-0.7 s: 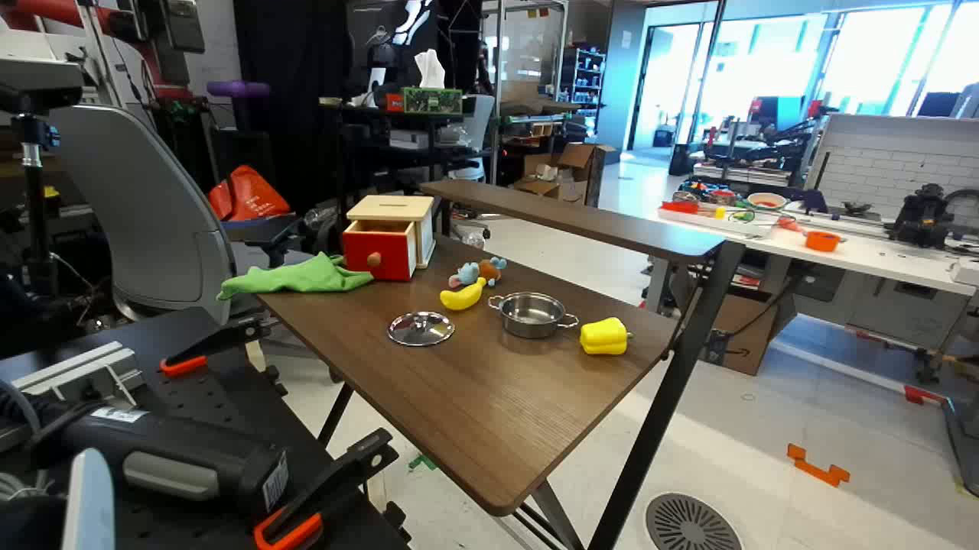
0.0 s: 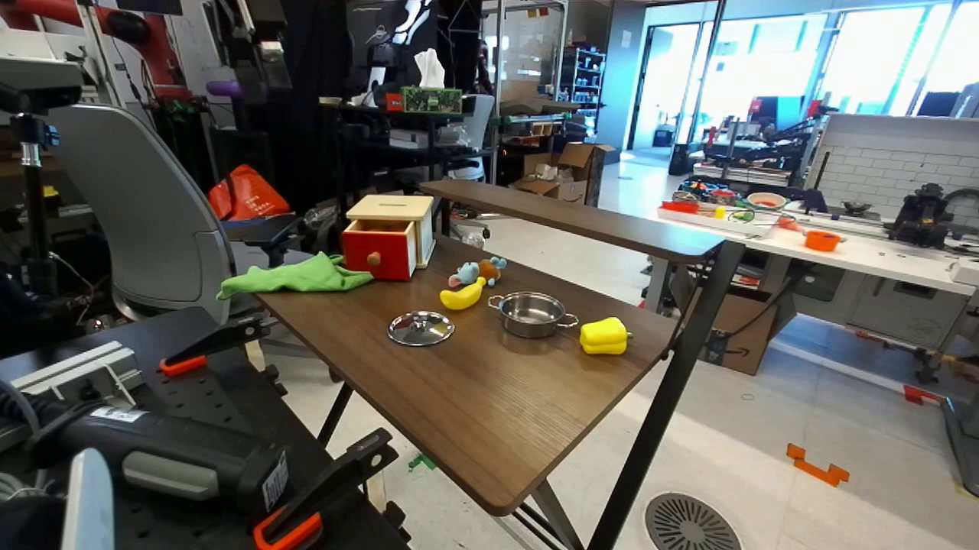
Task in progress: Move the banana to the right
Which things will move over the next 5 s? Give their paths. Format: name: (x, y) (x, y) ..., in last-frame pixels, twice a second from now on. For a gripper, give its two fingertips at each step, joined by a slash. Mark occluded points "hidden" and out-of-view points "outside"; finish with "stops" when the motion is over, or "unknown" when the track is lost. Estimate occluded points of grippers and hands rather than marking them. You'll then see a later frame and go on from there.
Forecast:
yellow toy banana: (462, 296) (462, 296) (462, 296) (462, 296) (462, 296) (461, 296) (455, 298) (432, 280) (457, 300) (488, 357) (502, 407)
black robot gripper: (249, 128)/(277, 131) (312, 172)/(338, 178) (375, 216)/(400, 225) (433, 258)/(458, 270) (439, 277)/(459, 290) (447, 294)/(459, 305) (446, 299)/(451, 311) (423, 282)/(428, 294) (445, 302)/(448, 317) (472, 359)/(474, 377) (484, 408)/(485, 428)

